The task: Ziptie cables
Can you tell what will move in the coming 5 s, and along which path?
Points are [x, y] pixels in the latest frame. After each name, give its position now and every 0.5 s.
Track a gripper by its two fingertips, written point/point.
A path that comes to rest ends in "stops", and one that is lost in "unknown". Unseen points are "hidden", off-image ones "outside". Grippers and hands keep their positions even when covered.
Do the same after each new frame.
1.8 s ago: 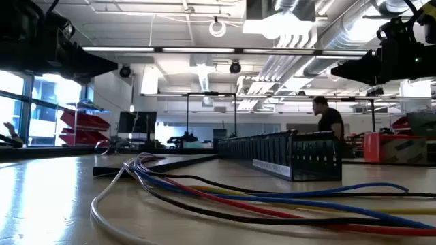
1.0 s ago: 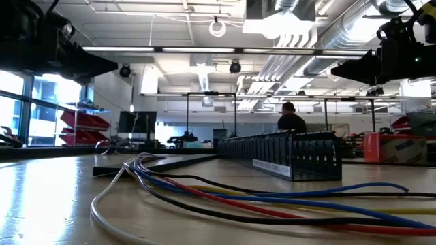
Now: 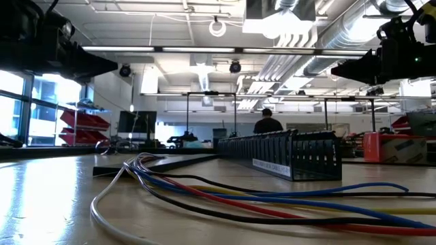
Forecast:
black slotted cable duct: [278, 154] [278, 154] [278, 154] [278, 154] [278, 154] [267, 138] [255, 122] [240, 126] [230, 137] [231, 141] [231, 144]
black zip tie: hidden hidden hidden hidden hidden hidden [334, 160] [329, 160] [324, 159] stops
robot's left gripper: [118, 65]/[118, 65] [118, 50]/[118, 50] [122, 53]/[122, 53] [127, 67]/[127, 67] [128, 71]/[128, 71] [127, 74]/[127, 74] stops
robot's right gripper: [332, 72]/[332, 72] [332, 72]/[332, 72] [339, 50]/[339, 50] [302, 68]/[302, 68] [250, 118]/[257, 122] [243, 145]/[252, 146] [233, 129]/[233, 129] [201, 97]/[201, 97] [200, 134]/[200, 134] [198, 132]/[198, 131] [195, 103]/[198, 99]

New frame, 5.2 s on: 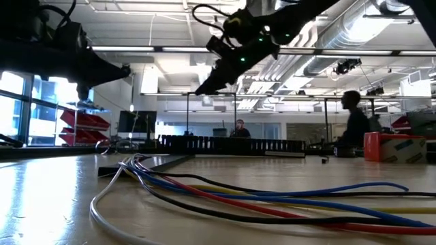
bundle of coloured wires: [228, 198] [228, 198] [228, 198] [228, 198] [230, 198] [234, 198] [230, 197] [201, 176] [185, 167] [189, 158] [224, 142]
robot's left gripper: [127, 73]/[127, 73] [124, 75]/[124, 75] [121, 107]/[121, 107] [121, 117]/[121, 114] [139, 141]/[148, 133] [149, 165]/[158, 161] [151, 164]/[151, 164] [163, 82]/[163, 82] [180, 42]/[180, 42] [183, 38]/[183, 38] [184, 47]/[189, 41]
robot's right gripper: [196, 93]/[197, 92] [216, 116]/[213, 116] [255, 80]/[263, 75] [237, 100]/[233, 105] [226, 128]/[222, 129] [222, 125]/[218, 125] [221, 123]/[217, 124] [195, 92]/[194, 96] [177, 50]/[177, 62] [166, 46]/[167, 49] [219, 31]/[219, 31]

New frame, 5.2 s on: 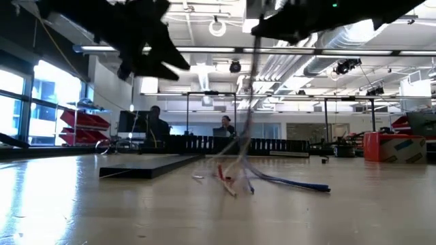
flat black duct cover: [152, 165] [152, 165] [152, 165] [149, 165] [133, 165] [105, 163] [80, 163] [59, 161] [42, 159] stops
bundle of coloured wires: [247, 133] [276, 133] [275, 132] [275, 131] [275, 130] [276, 129] [272, 126] [263, 120] [256, 116] stops
robot's left gripper: [180, 79]/[189, 70] [183, 143]/[200, 134] [186, 137]/[204, 137] [172, 147]/[198, 148] [165, 166]/[187, 170] [137, 161]/[144, 163] [114, 159]/[114, 159] [101, 122]/[101, 122] [206, 48]/[210, 45] [272, 44]/[286, 32] [239, 82]/[252, 86]
robot's right gripper: [252, 31]/[252, 31] [276, 50]/[276, 50] [275, 49]/[275, 49] [275, 48]/[275, 48] [275, 46]/[275, 46] [278, 39]/[278, 39] [278, 39]/[278, 39] [275, 26]/[275, 26] outside outside [257, 2]/[257, 2]

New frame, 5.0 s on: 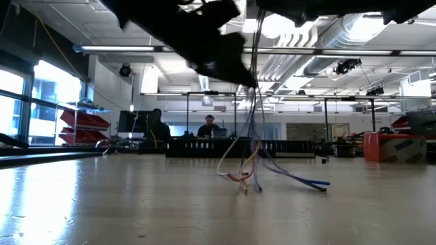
bundle of coloured wires: [254, 116] [241, 111] [245, 109] [240, 98] [228, 78] [211, 116] [194, 154] [201, 159] [217, 160] [233, 161] [240, 161]
robot's left gripper: [239, 82]/[252, 86] [201, 58]/[209, 43] [252, 28]/[269, 18] [254, 88]/[265, 89] [243, 110]/[243, 110] [162, 114]/[162, 114] [133, 161]/[132, 162] [119, 155]/[114, 162] [69, 129]/[63, 134] [127, 105]/[125, 106] [133, 125]/[131, 128]
robot's right gripper: [257, 2]/[257, 2] [257, 2]/[257, 2] outside outside outside [265, 20]/[265, 20] [269, 123]/[269, 123] [304, 152]/[306, 152] [357, 146]/[359, 142] [337, 129]/[327, 124] [327, 156]/[318, 154]

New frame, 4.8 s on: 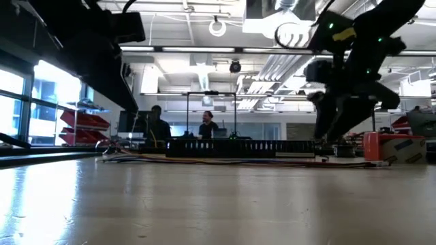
black zip tie: [324, 159] [326, 159] [327, 159] [327, 159] [326, 159] [314, 154] [281, 122] [267, 75] [288, 41] [307, 50] [314, 58]
robot's left gripper: [137, 109]/[136, 111] [128, 141]/[127, 145] [133, 138]/[132, 141] [136, 137]/[135, 140] [136, 137]/[136, 140] [137, 137]/[136, 139] [144, 132]/[144, 135] [184, 120]/[183, 122] [167, 155]/[162, 163] [152, 160]/[151, 167] [145, 173]/[145, 174]
robot's right gripper: [329, 141]/[318, 139] [333, 170]/[327, 169] [299, 135]/[299, 135] [335, 150]/[321, 147] [338, 168]/[332, 167] [313, 153]/[313, 153] [265, 99]/[265, 99] outside outside outside outside

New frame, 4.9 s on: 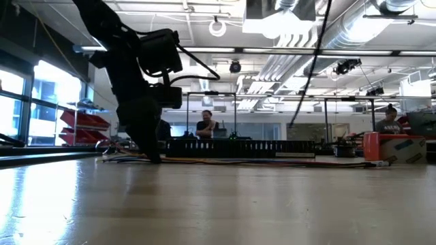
bundle of coloured wires: [240, 161] [241, 161] [249, 148] [248, 149] [241, 157] [239, 160] [238, 162] [238, 161] [232, 161] [226, 161] [225, 161]
black zip tie: [315, 54] [307, 71] [270, 73] [275, 78] [270, 90] [263, 105] [258, 114] [258, 114] [258, 117] [255, 120] [253, 122]
robot's left gripper: [146, 173]/[145, 174] [152, 159]/[152, 159] [176, 118]/[176, 118] [175, 115]/[175, 115] [148, 148]/[150, 147] [187, 127]/[191, 123] [220, 149]/[223, 147] [216, 171]/[217, 171] [215, 144]/[215, 143] [242, 102]/[242, 99] [256, 108]/[258, 105]
robot's right gripper: outside outside outside outside [270, 16]/[270, 16] [252, 60]/[252, 60] [249, 65]/[249, 65] [249, 65]/[249, 65] [250, 75]/[250, 75] [247, 73]/[247, 73] [246, 78]/[246, 78]

